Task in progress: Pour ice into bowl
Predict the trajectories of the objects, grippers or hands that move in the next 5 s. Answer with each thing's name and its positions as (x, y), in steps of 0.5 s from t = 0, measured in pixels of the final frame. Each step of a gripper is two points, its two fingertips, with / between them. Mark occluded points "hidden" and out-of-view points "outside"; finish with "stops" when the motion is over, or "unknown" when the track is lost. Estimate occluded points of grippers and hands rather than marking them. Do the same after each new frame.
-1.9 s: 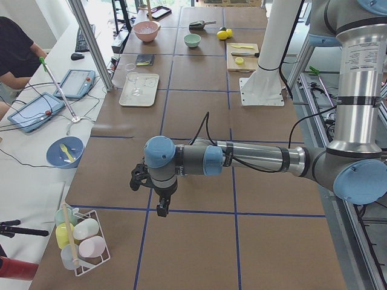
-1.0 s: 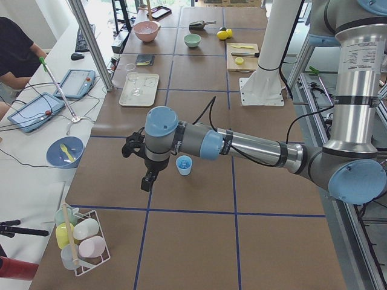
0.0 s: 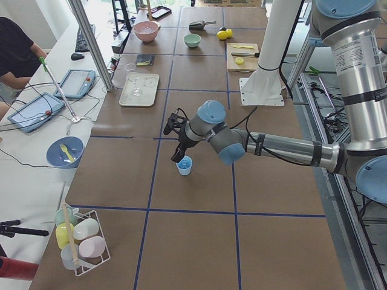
green bowl: (192, 40) (192, 40) (192, 40) (192, 40) (192, 40) (190, 40) (185, 40) (181, 40) (182, 50) (184, 60) (187, 70)
robot's left gripper: (173, 159)/(180, 143) (189, 160)/(193, 143) (190, 162)/(193, 146) (189, 163)/(192, 146) (189, 163)/(192, 146) (188, 163)/(191, 147) (193, 164)/(195, 148) (196, 172)/(197, 156) (191, 170)/(191, 155) (186, 171)/(186, 156) (184, 174)/(184, 159)
robot's right gripper: (193, 8)/(195, 6) (191, 17)/(193, 14) (193, 29)/(194, 26) (194, 38)/(196, 33) (194, 40)/(195, 37) (195, 39)/(195, 39) (193, 37)/(193, 37) (185, 39)/(185, 39) (185, 50)/(186, 49) (189, 59)/(189, 59) (192, 68)/(192, 68)

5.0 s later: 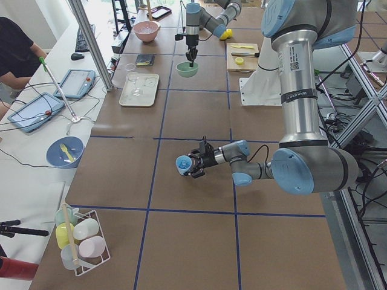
light blue cup: (184, 165) (183, 165) (182, 164) (179, 151) (178, 138) (178, 128) (178, 123) (178, 119) (180, 114) (182, 108) (183, 103)
green bowl: (187, 69) (187, 75) (188, 82) (189, 91) (190, 100) (191, 106) stops
robot's left gripper: (184, 174)/(184, 159) (183, 173)/(183, 159) (181, 172)/(181, 162) (177, 162)/(178, 152) (175, 146)/(177, 136) (175, 135)/(178, 126) (171, 127)/(174, 120) (171, 123)/(174, 119) (178, 116)/(180, 115) (180, 107)/(182, 110) (179, 101)/(181, 108)
robot's right gripper: (192, 67)/(192, 67) (193, 74)/(193, 74) (193, 79)/(193, 79) (194, 85)/(194, 85) (194, 98)/(195, 98) (194, 102)/(196, 100) (187, 91)/(192, 86) (187, 78)/(191, 73) (188, 75)/(192, 70) (189, 74)/(192, 70) (191, 72)/(194, 68)

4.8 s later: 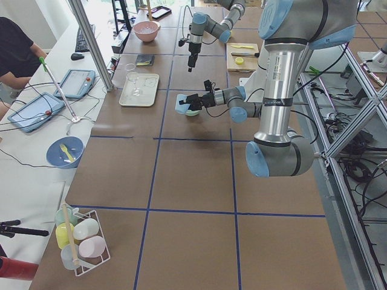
light blue cup: (183, 104) (183, 101) (183, 99) (183, 97) (183, 96) (183, 95) (182, 95) (180, 97) (178, 99) (176, 106) (173, 120)
robot's left gripper: (179, 104)/(182, 109) (179, 98)/(181, 107) (178, 94)/(180, 105) (178, 91)/(179, 103) (178, 90)/(179, 102) (178, 90)/(179, 102) (178, 90)/(181, 102) (180, 89)/(184, 99) (174, 93)/(181, 101) (165, 103)/(174, 106) (163, 119)/(172, 119)
robot's right gripper: (190, 72)/(194, 68) (192, 72)/(195, 67) (192, 72)/(195, 67) (191, 71)/(195, 68) (191, 71)/(195, 68) (191, 71)/(194, 68) (191, 71)/(195, 68) (192, 72)/(195, 68) (194, 76)/(198, 73) (196, 84)/(200, 80) (197, 90)/(201, 86)

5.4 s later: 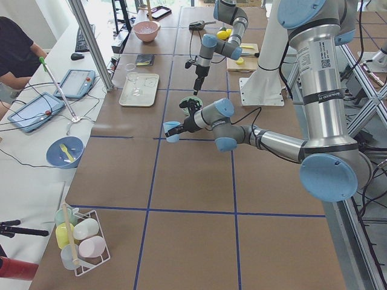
light blue cup: (172, 131) (176, 142) (178, 151) (178, 154) (180, 157) (182, 159) (185, 162) (187, 163) stops
green bowl: (191, 106) (191, 106) (190, 105) (187, 103) (185, 98) (184, 88) (184, 78) (184, 72) (184, 72) (185, 71) (189, 66)
robot's left gripper: (167, 136)/(176, 134) (173, 151)/(181, 147) (174, 157)/(181, 151) (174, 158)/(181, 152) (178, 167)/(183, 156) (185, 168)/(189, 157) (185, 171)/(188, 160) (185, 172)/(188, 159) (185, 171)/(188, 157) (184, 169)/(189, 155) (184, 158)/(190, 145)
robot's right gripper: (195, 96)/(199, 91) (192, 102)/(196, 96) (192, 103)/(195, 99) (192, 102)/(192, 101) (187, 94)/(187, 94) (186, 80)/(186, 79) (187, 72)/(187, 71) (187, 70)/(187, 70) (187, 70)/(187, 70) (187, 71)/(188, 70) (190, 65)/(190, 65)

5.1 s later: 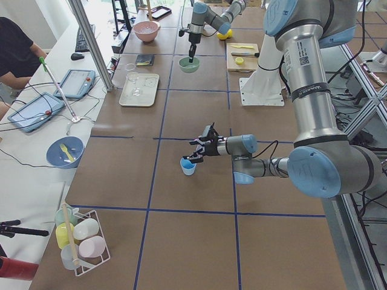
green bowl: (189, 65) (193, 50) (195, 37) stops
robot's left gripper: (183, 157)/(189, 144) (172, 142)/(179, 132) (152, 129)/(162, 121) (140, 130)/(153, 123) (123, 128)/(140, 123) (122, 131)/(139, 126) (123, 146)/(140, 137) (126, 156)/(143, 145) (128, 174)/(145, 159) (151, 194)/(161, 173) (161, 205)/(167, 183)
robot's right gripper: (191, 63)/(191, 63) (194, 49)/(194, 49) (195, 35)/(195, 35) (197, 30)/(197, 29) (197, 34)/(197, 33) (197, 35)/(197, 35) (197, 34)/(197, 30) (196, 21)/(195, 16) (196, 4)/outside (197, 2)/outside (199, 4)/outside

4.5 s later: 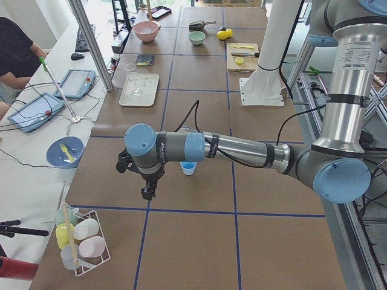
robot's left gripper: (153, 195)/(162, 174) (161, 206)/(167, 184) (159, 213)/(166, 191) (160, 211)/(166, 190) stops

